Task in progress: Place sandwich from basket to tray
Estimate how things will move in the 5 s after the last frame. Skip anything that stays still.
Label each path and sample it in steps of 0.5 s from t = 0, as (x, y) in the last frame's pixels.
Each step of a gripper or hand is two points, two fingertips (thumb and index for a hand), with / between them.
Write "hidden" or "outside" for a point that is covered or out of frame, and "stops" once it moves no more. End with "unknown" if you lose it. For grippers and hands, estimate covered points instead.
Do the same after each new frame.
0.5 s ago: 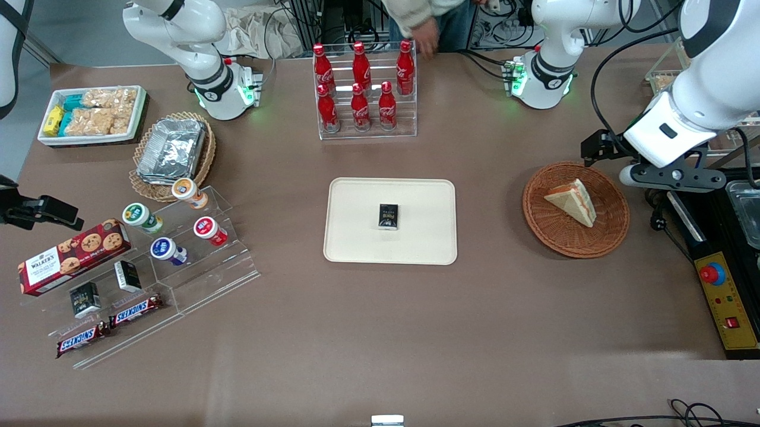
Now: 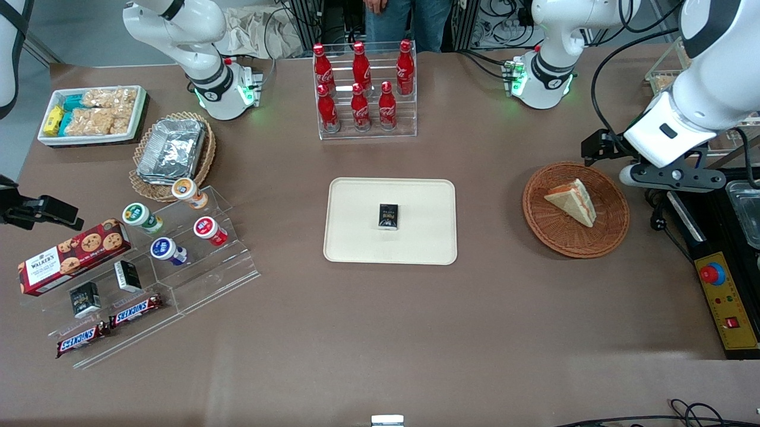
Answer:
human hand on the left: (384, 7)/(378, 13) (357, 15)/(351, 22) (330, 23)/(325, 31) (389, 23)/(383, 30) (430, 20)/(424, 28) (395, 26)/(389, 34) (364, 27)/(358, 37) (350, 31)/(344, 39) (337, 34)/(331, 42) (379, 33)/(373, 41) (415, 32)/(409, 39)
gripper: (587, 162)/(635, 167) (590, 168)/(636, 160) (597, 172)/(638, 156) (598, 165)/(633, 145) (596, 173)/(625, 151) (575, 187)/(600, 164) (577, 191)/(598, 169) (576, 196)/(595, 173) (575, 198)/(593, 175) (570, 201)/(588, 179) (568, 201)/(580, 186)

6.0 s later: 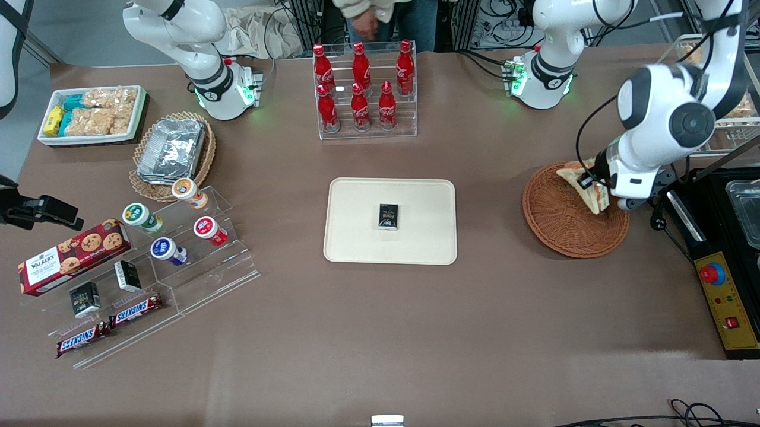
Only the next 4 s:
triangular wrapped sandwich: (585, 185) (547, 186) (488, 197) (445, 205) stops
human hand on the left: (375, 28)/(369, 38) (327, 36)/(321, 45) (331, 32)/(327, 41) (376, 35)/(370, 43) (434, 24)/(427, 31) (406, 26)/(399, 34) (335, 34)/(330, 43) (317, 42)/(311, 52) (328, 44)/(322, 52)
gripper: (583, 180)/(588, 176) (543, 172)/(552, 170) (483, 181)/(491, 180) (441, 191)/(448, 191) (442, 198)/(449, 198) (439, 201)/(453, 201) (435, 204)/(468, 204) (471, 204)/(512, 205) (541, 196)/(587, 198)

